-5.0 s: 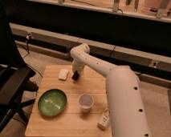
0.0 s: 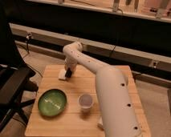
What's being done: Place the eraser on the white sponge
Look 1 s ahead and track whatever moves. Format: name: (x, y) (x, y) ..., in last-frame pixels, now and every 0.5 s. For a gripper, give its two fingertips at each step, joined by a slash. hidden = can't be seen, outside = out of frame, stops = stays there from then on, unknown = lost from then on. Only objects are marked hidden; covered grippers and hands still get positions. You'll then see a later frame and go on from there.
black eraser: (69, 73) (67, 73) (61, 71)
robot's right gripper: (71, 72)/(70, 72) (69, 72)/(69, 71) (65, 71)/(59, 68)

